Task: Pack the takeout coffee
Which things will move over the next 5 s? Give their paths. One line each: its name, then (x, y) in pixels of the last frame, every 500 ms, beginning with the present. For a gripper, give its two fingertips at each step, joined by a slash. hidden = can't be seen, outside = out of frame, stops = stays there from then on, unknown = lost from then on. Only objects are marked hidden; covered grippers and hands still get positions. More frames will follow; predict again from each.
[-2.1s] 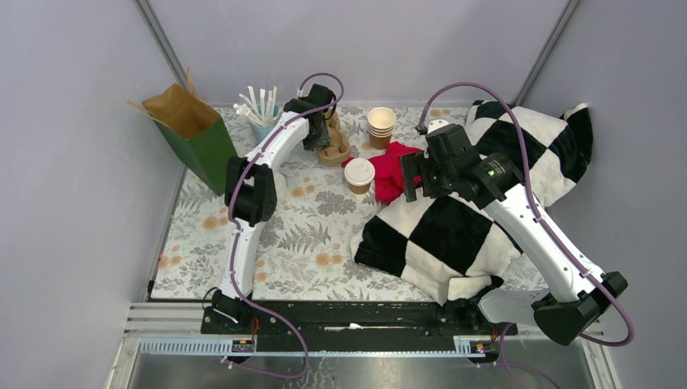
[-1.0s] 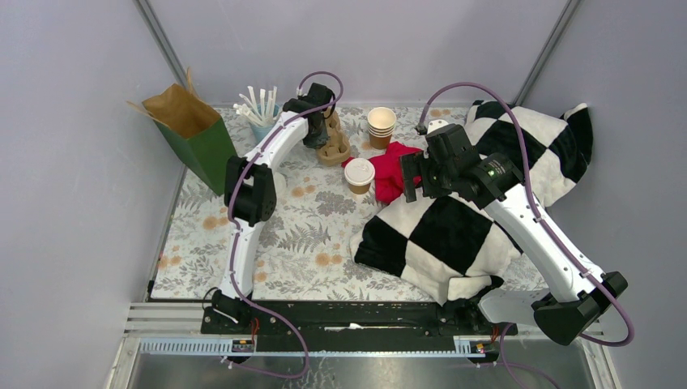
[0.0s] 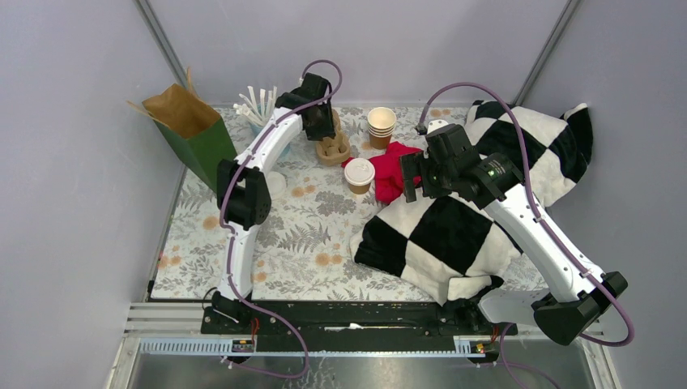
robot's right gripper: (406, 191)/(439, 183) (406, 192)/(439, 183) (405, 192)/(438, 184) (405, 192)/(438, 184) (405, 192)/(438, 184) (405, 192)/(438, 184) (405, 192)/(438, 184) (376, 170)/(406, 165) (353, 140)/(369, 147) (345, 142)/(359, 151) (345, 138)/(359, 147)

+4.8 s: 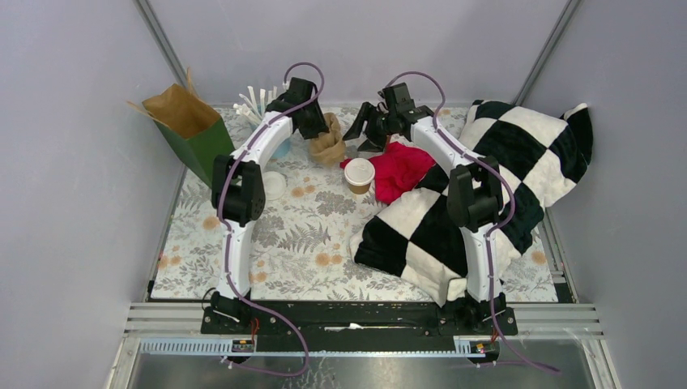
brown pulp cup carrier: (326, 139) (328, 129) (330, 120) (331, 119) (333, 126) (336, 125) (339, 117) (342, 128) (344, 145) (345, 150) (345, 152)
robot's left gripper: (319, 134)/(327, 130) (325, 123)/(334, 121) (327, 115)/(336, 113) (322, 113)/(332, 110) (330, 127)/(340, 124) (319, 125)/(347, 118) (319, 137)/(326, 133) (327, 140)/(327, 140) (331, 159)/(331, 159) (330, 164)/(330, 164) (329, 165)/(329, 165)
robot's right gripper: (343, 139)/(358, 149) (351, 139)/(367, 147) (357, 139)/(376, 147) (361, 133)/(379, 142) (348, 147)/(354, 150) (351, 150)/(351, 150) (357, 139)/(357, 139) (361, 132)/(379, 135) (351, 171)/(363, 148) (346, 163)/(354, 141) (344, 162)/(351, 142)

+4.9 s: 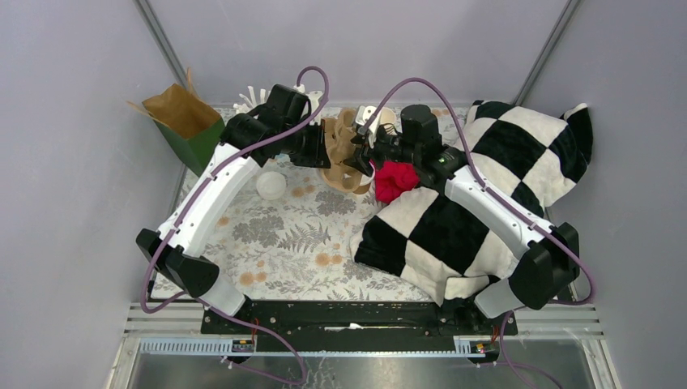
brown pulp cup carrier: (345, 152) (345, 153) (345, 154) (351, 165) (370, 174) (384, 184) (386, 188) (385, 190) (384, 190) (382, 184) (379, 176)
green paper bag: (195, 138) (195, 138) (195, 138) (195, 138) (195, 138) (195, 138) (195, 138) (199, 138) (216, 143) (250, 169) (286, 201)
robot's left gripper: (329, 165)/(329, 165) (330, 168)/(330, 168) (330, 168)/(330, 168) (304, 156)/(330, 156) (209, 113)/(235, 94) (182, 103)/(207, 86) (180, 89)/(197, 79) (176, 89)/(176, 89) (172, 66)/(172, 66) (232, 113)/(232, 113) (270, 141)/(270, 141)
robot's right gripper: (344, 162)/(351, 141) (343, 163)/(350, 143) (343, 162)/(348, 147) (347, 169)/(353, 156) (367, 177)/(375, 163) (379, 191)/(389, 175) (382, 193)/(392, 176) (381, 194)/(390, 177) (380, 195)/(389, 179) (378, 188)/(388, 172) (374, 178)/(385, 164)

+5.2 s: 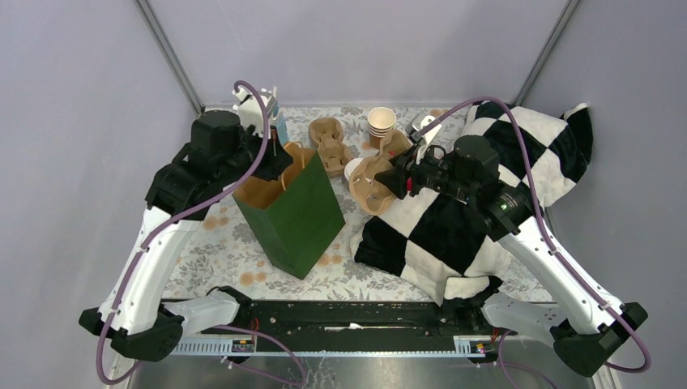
brown pulp cup carrier: (380, 173) (382, 167) (391, 158) (372, 146) (349, 163) (344, 182) (347, 201) (350, 207) (352, 201) stops
green paper bag: (289, 210) (307, 222) (320, 222) (322, 220) (324, 218) (321, 212) (319, 212) (319, 213) (318, 215) stops
robot's left gripper: (292, 158)/(292, 158) (313, 174)/(318, 176) (286, 151)/(322, 154) (279, 174)/(314, 168) (291, 167)/(294, 167) (312, 157)/(312, 157) (318, 165)/(318, 165) (318, 165)/(318, 165) (325, 170)/(325, 170) stops
robot's right gripper: (376, 176)/(387, 162) (377, 169)/(390, 155) (386, 161)/(400, 147) (359, 135)/(369, 125) (341, 151)/(346, 143) (339, 178)/(339, 168) (344, 206)/(341, 193) (350, 216)/(348, 203) (347, 200)/(347, 186) (352, 203)/(352, 190) (354, 205)/(353, 190)

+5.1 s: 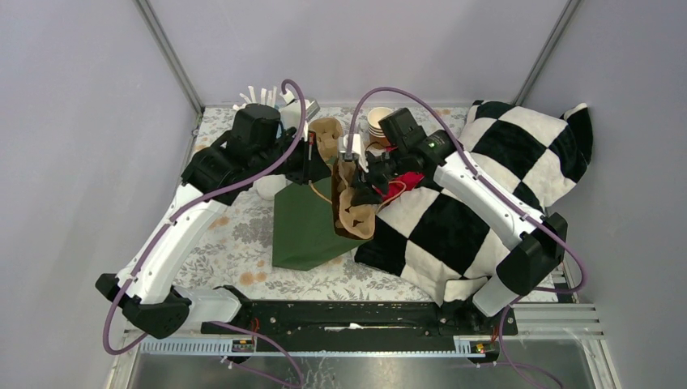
brown pulp cup carrier: (356, 200) (352, 205) (351, 207) (349, 209) (348, 209) (348, 209) (348, 210) (350, 215) (356, 219) (353, 210) (350, 200)
green paper bag: (317, 217) (312, 218) (312, 220) (311, 222) (315, 220) (319, 218) (318, 214) (309, 210) (333, 212) (332, 209) (329, 205)
robot's left gripper: (331, 172)/(331, 172) (332, 172)/(332, 172) (332, 173)/(332, 173) (334, 164)/(334, 164) (340, 156)/(340, 156) (330, 161)/(330, 161) (318, 156)/(318, 156) (337, 157)/(337, 157) (331, 155)/(331, 155) (323, 156)/(323, 156) (322, 156)/(322, 156)

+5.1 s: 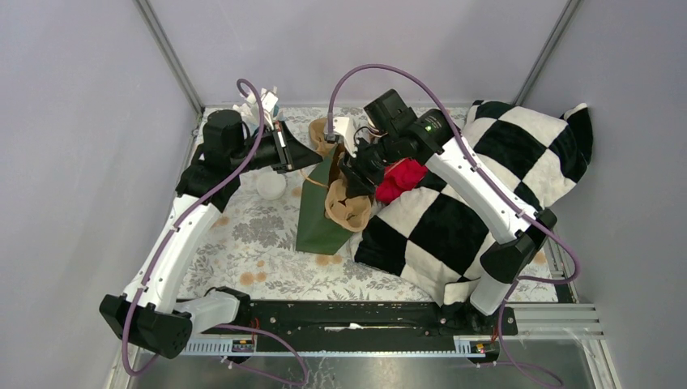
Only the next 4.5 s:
brown pulp cup carrier: (349, 197) (348, 198) (348, 198) (349, 196) (350, 198) (351, 204) (353, 210) (352, 216) (347, 221) (344, 223)
green paper bag: (328, 204) (329, 205) (330, 206) (330, 207) (329, 211) (328, 216) (327, 222) (323, 224) (310, 223) (310, 217)
robot's right gripper: (348, 195)/(351, 182) (346, 192)/(348, 178) (349, 195)/(352, 181) (348, 189)/(352, 174) (350, 186)/(355, 171) (355, 186)/(360, 172) (352, 203)/(354, 187) (352, 211)/(353, 195) (344, 217)/(347, 202) (339, 217)/(341, 202)

